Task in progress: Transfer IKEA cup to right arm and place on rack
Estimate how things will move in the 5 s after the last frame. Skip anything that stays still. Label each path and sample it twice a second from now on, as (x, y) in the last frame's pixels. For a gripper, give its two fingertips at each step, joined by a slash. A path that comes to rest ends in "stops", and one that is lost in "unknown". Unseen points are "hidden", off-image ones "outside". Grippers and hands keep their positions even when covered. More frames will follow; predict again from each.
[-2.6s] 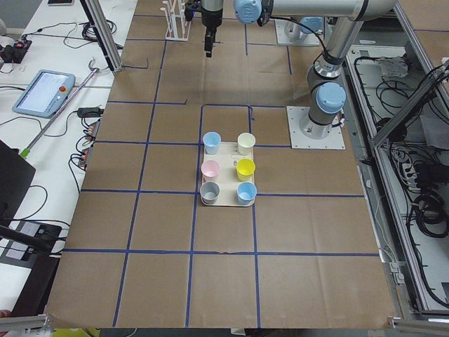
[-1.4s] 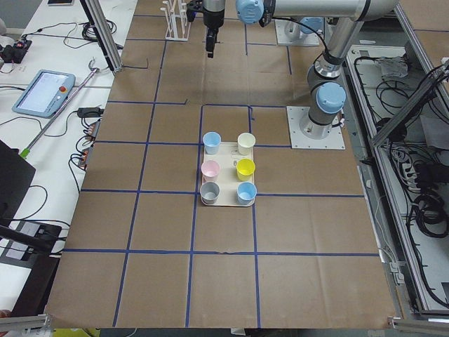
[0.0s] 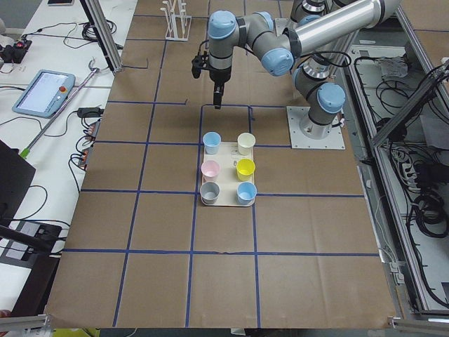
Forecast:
light blue cup: (212, 143) (212, 143) (212, 143) (212, 143) (212, 143) (212, 143) (214, 148) (206, 128) (195, 101) (185, 72) (174, 41)
robot's left gripper: (218, 109)/(221, 93) (214, 121)/(217, 105) (214, 133)/(216, 117) (215, 138)/(217, 122) (213, 141)/(216, 126) (213, 141)/(215, 129) (216, 141)/(216, 141) (213, 129)/(213, 128) (200, 99)/(200, 99) (187, 66)/(187, 65) (177, 35)/(177, 34)
robot's right gripper: (224, 0)/outside (224, 1)/outside (224, 1)/outside (223, 2)/outside (223, 2)/outside (223, 2)/outside (223, 2)/outside (223, 2)/outside outside outside outside

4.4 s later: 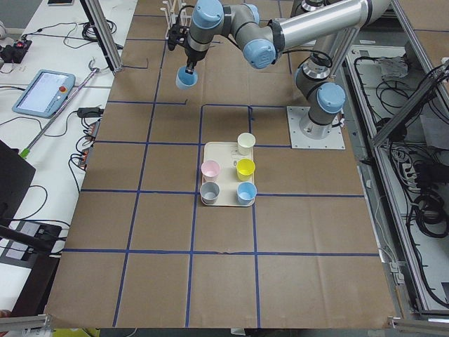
light blue cup: (187, 78) (176, 46) (175, 32) (182, 30) (184, 26) (187, 22) (189, 18) stops
robot's left gripper: (190, 72)/(190, 71) (177, 39)/(178, 39) (183, 25)/(183, 24) (191, 27)/(191, 27) (195, 22)/(195, 22) (197, 19)/(197, 19) (198, 17)/(199, 17) stops
robot's right gripper: outside outside outside/(203, 9) (195, 1)/(203, 18) (194, 9)/(202, 25) (193, 9)/(201, 25) (188, 2)/(196, 20) (187, 4)/(194, 21) (187, 4)/(193, 22) (185, 6)/(192, 23) (185, 8)/(192, 24)

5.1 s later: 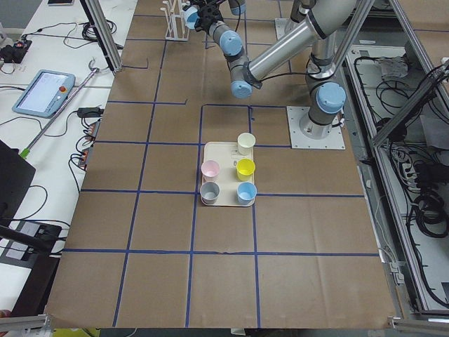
light blue cup: (192, 17) (192, 17) (192, 17) (192, 17) hidden hidden hidden hidden hidden (161, 2) (162, 5)
robot's left gripper: (201, 14)/(201, 14) (200, 14)/(201, 13) (195, 18)/(201, 13) (191, 22)/(205, 11) (191, 29)/(206, 17) (180, 44)/(193, 28) (170, 62)/(178, 44) (176, 66)/(178, 49) (200, 64)/(200, 48) (207, 59)/(208, 45) (209, 61)/(210, 47)
robot's right gripper: (185, 9)/(192, 24) (186, 12)/(191, 24) (186, 12)/(191, 24) (186, 12)/(192, 24) (183, 7)/(188, 20) outside outside outside outside outside (158, 2)/outside

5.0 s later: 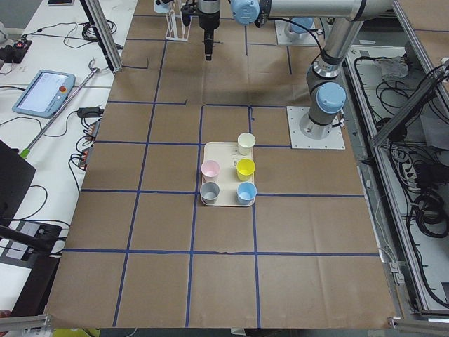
light blue cup: (162, 5) (163, 11) (163, 15) stops
cream cup: (246, 143) (246, 143) (246, 143) (246, 143) (246, 143) (246, 143) (246, 143) (245, 142) (241, 138) (238, 134) (215, 112)
robot's left gripper: (209, 61)/(209, 47) (219, 85)/(220, 70) (243, 114)/(243, 97) (249, 125)/(249, 108) (248, 131)/(248, 114) (249, 138)/(249, 122) (248, 143)/(248, 127) (249, 144)/(249, 132) (248, 138)/(248, 137) (242, 130)/(242, 130) (215, 112)/(215, 111)
robot's right gripper: (157, 2)/outside (159, 4)/outside (160, 3)/outside (159, 0)/outside outside outside outside outside/(186, 5) stops

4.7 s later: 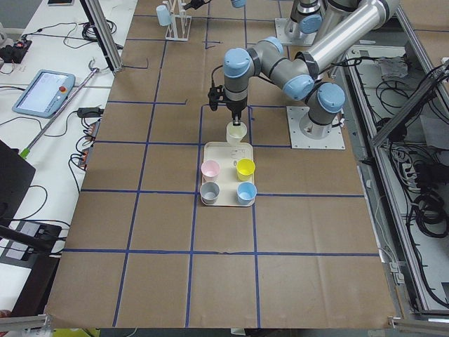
cream cup: (236, 133) (201, 99) (176, 70) (178, 54) (179, 39) (180, 26) (186, 23) (191, 21) stops
robot's left gripper: (237, 125)/(236, 124) (198, 97)/(198, 96) (176, 53)/(176, 53) (174, 30)/(174, 30) (181, 32)/(181, 32) (191, 26)/(191, 26) (198, 20)/(199, 20) (203, 21)/(203, 21) stops
robot's right gripper: outside/(185, 8) outside/(185, 7) outside/(185, 7) outside/(185, 7) outside/(185, 8) outside/(185, 9) outside/(187, 12) (183, 0)/(191, 17) (186, 6)/(194, 23) stops

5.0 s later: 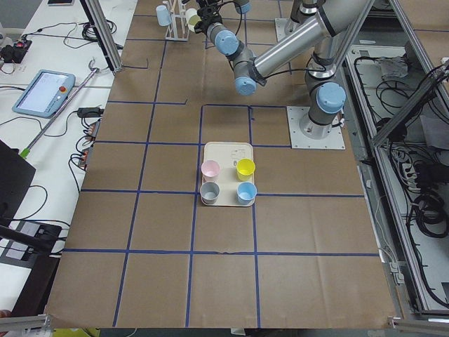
robot's left gripper: (203, 19)/(203, 19) (203, 19)/(203, 18) (203, 18)/(203, 18) (203, 18)/(203, 18) (203, 18)/(203, 17) (203, 18)/(203, 17) (203, 18)/(203, 17) (201, 18)/(204, 16) (196, 20)/(208, 13) (190, 30)/(207, 18) (181, 37)/(197, 24)
robot's right gripper: (184, 4)/(193, 21) (185, 7)/(194, 24) (185, 8)/(193, 25) (184, 11)/(193, 28) (184, 11)/(193, 28) (185, 10)/(194, 27) (185, 13)/(192, 26) (186, 14)/(192, 26) (185, 14)/(191, 26) (183, 10)/(189, 22) outside/(180, 8)

